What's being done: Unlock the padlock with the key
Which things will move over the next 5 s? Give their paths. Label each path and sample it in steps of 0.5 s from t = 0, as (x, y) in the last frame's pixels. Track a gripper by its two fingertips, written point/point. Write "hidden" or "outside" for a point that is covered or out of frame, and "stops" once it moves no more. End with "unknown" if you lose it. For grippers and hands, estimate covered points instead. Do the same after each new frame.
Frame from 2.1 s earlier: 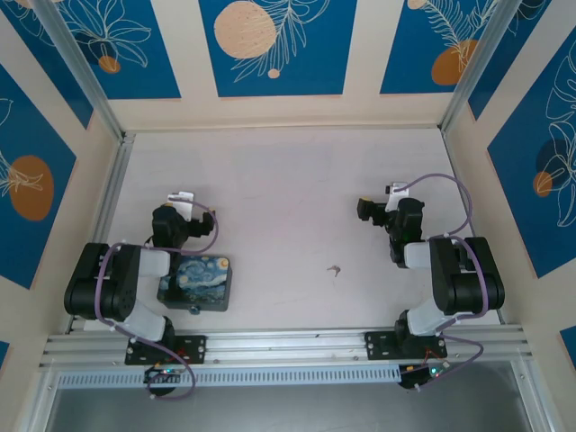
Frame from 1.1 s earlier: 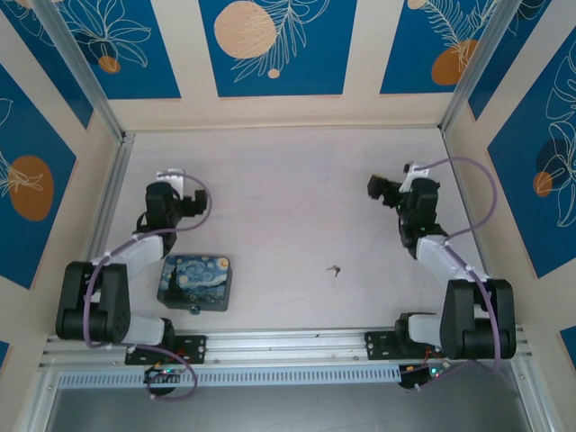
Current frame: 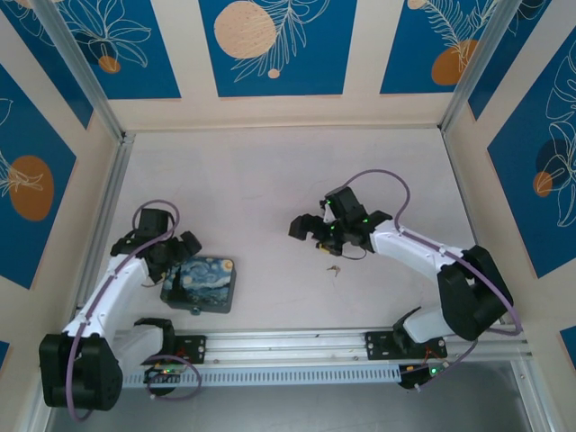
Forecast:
Starry Night tin box: (199, 284) (221, 290) (225, 291) (230, 280) (244, 257) (271, 238) (283, 230) stops
small blue padlock: (195, 311) (212, 314) (215, 315) (225, 305) (246, 284) (272, 263) (282, 255) stops
robot's left gripper: (167, 269)/(194, 249) (199, 264)/(224, 245) (199, 262)/(223, 243) (200, 259)/(225, 240) (214, 245)/(240, 228) (247, 221)/(273, 207) (256, 214)/(281, 199) (237, 203)/(266, 190) (226, 207)/(255, 194) (227, 225)/(254, 211) (222, 231)/(250, 217)
robot's right gripper: (292, 234)/(317, 245) (272, 257)/(294, 265) (257, 285)/(278, 290) (252, 283)/(261, 287) (268, 230)/(275, 236) (293, 202)/(306, 216) (302, 205)/(316, 224) (313, 198)/(326, 219) (308, 202)/(321, 223) (299, 201)/(313, 222) (314, 207)/(331, 224)

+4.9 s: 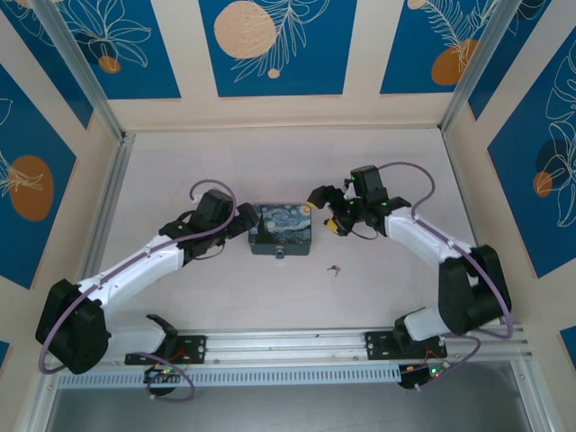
small keys on a ring: (335, 270) (335, 270) (335, 270) (335, 270) (330, 274) (325, 279) (320, 283) (321, 282) (322, 282) hidden hidden
robot's left gripper: (223, 230)/(251, 215) (224, 232)/(251, 219) (230, 234)/(258, 221) (231, 234)/(258, 222) (231, 233)/(259, 221) (232, 232)/(259, 220) (231, 231)/(259, 219) (231, 235)/(259, 223) (234, 243)/(261, 231) (244, 241)/(270, 229) (247, 242)/(272, 229)
robot's right gripper: (309, 203)/(324, 221) (332, 251)/(354, 258) (330, 272)/(350, 270) (330, 270)/(347, 268) (331, 270)/(342, 268) (324, 277)/(329, 276) (315, 284)/(326, 280) (317, 281)/(324, 280) (328, 277)/(329, 277) (334, 270)/(335, 270) (329, 273)/(330, 274)

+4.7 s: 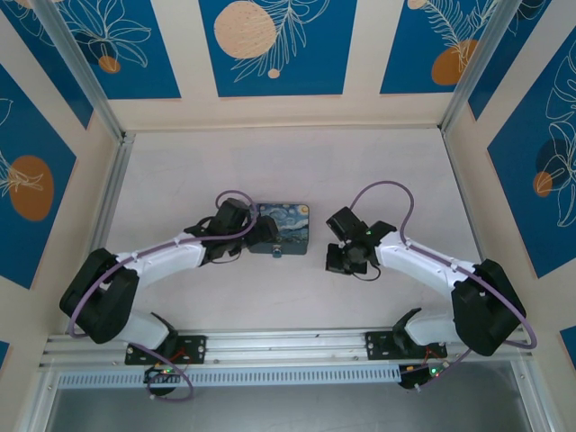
robot's right gripper: (334, 267)/(335, 267) (319, 280)/(329, 281) (318, 282)/(335, 283) (317, 290)/(333, 289) (327, 290)/(343, 290) (326, 285)/(341, 285) (330, 290)/(343, 290) (325, 287)/(337, 286) (320, 289)/(336, 287) (325, 284)/(342, 282) (324, 278)/(341, 278)

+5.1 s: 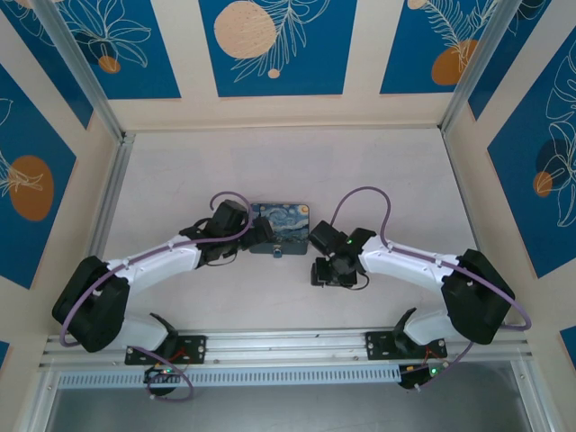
robot's right gripper: (319, 281)/(336, 281) (310, 286)/(326, 287) (309, 287)/(325, 287) (292, 274)/(308, 274) (307, 276)/(325, 272) (310, 275)/(327, 266) (314, 279)/(327, 271) (315, 278)/(322, 273) (317, 278)/(318, 277) (318, 284)/(319, 284) (318, 287)/(319, 286)

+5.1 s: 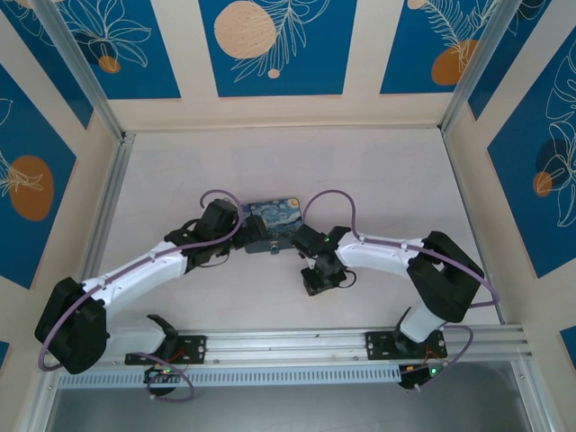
small keys on a ring: hidden hidden (318, 289) (319, 290) (320, 283) (320, 274) (320, 268) (320, 263) (313, 245) (306, 237) (295, 231)
robot's left gripper: (233, 240)/(260, 228) (233, 241)/(260, 228) (233, 241)/(260, 228) (233, 243)/(260, 229) (255, 209)/(276, 187) (266, 193)/(285, 165) (266, 193)/(285, 165) (262, 216)/(283, 191) (265, 239)/(283, 215) (281, 234)/(290, 206) (293, 237)/(301, 212)
robot's right gripper: (314, 290)/(323, 287) (312, 291)/(325, 285) (312, 289)/(323, 284) (317, 287)/(319, 286) (318, 281)/(318, 281) (324, 265)/(325, 265) (325, 263)/(326, 263) (321, 258)/(321, 258) (314, 241)/(314, 241) (309, 234)/(309, 234) (294, 226)/(295, 226)

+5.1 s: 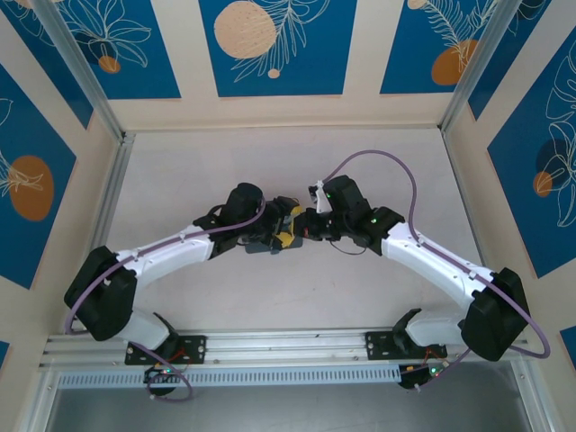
small keys on a ring: (292, 229) (293, 231) (296, 231) (300, 231) (302, 230) (302, 228) (297, 215) (288, 200) (283, 194) (281, 190) (278, 188)
robot's left gripper: (294, 235)/(301, 212) (298, 228)/(302, 213) (299, 226)/(301, 219) (300, 225)/(300, 225) (300, 224)/(300, 224) (299, 223)/(299, 223) (296, 214)/(296, 214) (287, 190)/(287, 190) (281, 182)/(281, 182) (278, 174)/(278, 174) (275, 174)/(275, 174)
robot's right gripper: (293, 227)/(293, 228) (294, 232)/(295, 232) (297, 232)/(298, 232) (301, 233)/(302, 234) (305, 233)/(305, 233) (303, 231)/(308, 232) (316, 218)/(324, 223) (309, 197)/(313, 204) (301, 181)/(304, 189) (289, 177)/(289, 185) (280, 180)/(280, 186)

